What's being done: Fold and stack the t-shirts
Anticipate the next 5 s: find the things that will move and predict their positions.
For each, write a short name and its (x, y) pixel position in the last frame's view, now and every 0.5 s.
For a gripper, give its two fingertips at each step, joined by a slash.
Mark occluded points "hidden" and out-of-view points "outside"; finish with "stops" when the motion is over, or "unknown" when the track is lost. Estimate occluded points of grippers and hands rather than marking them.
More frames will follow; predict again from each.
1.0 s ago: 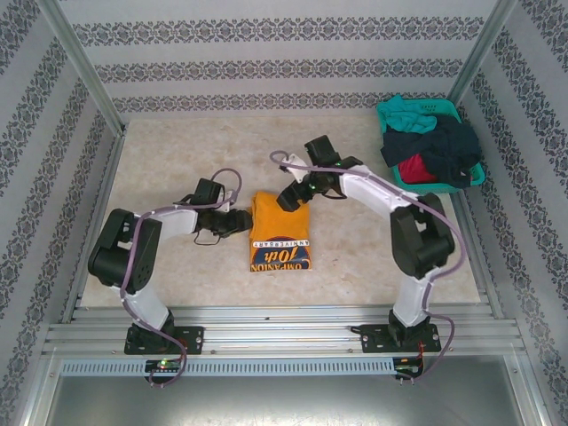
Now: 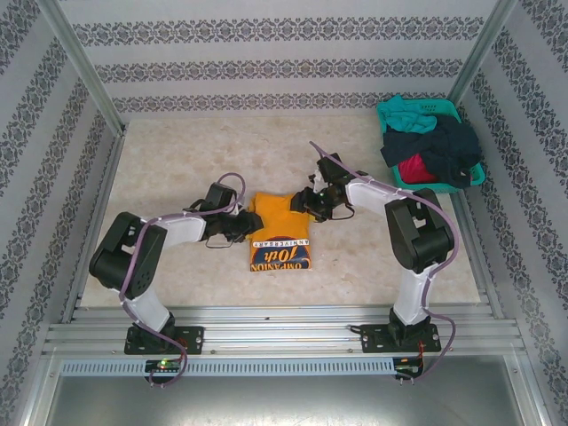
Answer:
folded orange printed t-shirt: (280, 232) (251, 224) (221, 216) (208, 214) (208, 214) (192, 214) (152, 214) (119, 215) (114, 215) stops
robot's left gripper: (261, 232)/(267, 227) (268, 226)/(268, 226) (217, 210)/(218, 209) (183, 211)/(207, 202) (221, 212)/(244, 212) (219, 214)/(222, 214) (164, 210)/(167, 210) (133, 215)/(137, 215) (131, 207)/(161, 200) (152, 220)/(182, 214) (162, 206)/(190, 202)
robot's right gripper: (300, 204)/(312, 209) (288, 200)/(303, 209) (313, 184)/(334, 194) (316, 184)/(337, 193) (315, 187)/(337, 195) (315, 188)/(337, 197) (315, 188)/(337, 197) (316, 189)/(339, 198) (323, 180)/(350, 188) (385, 200)/(418, 209) (392, 190)/(423, 199)

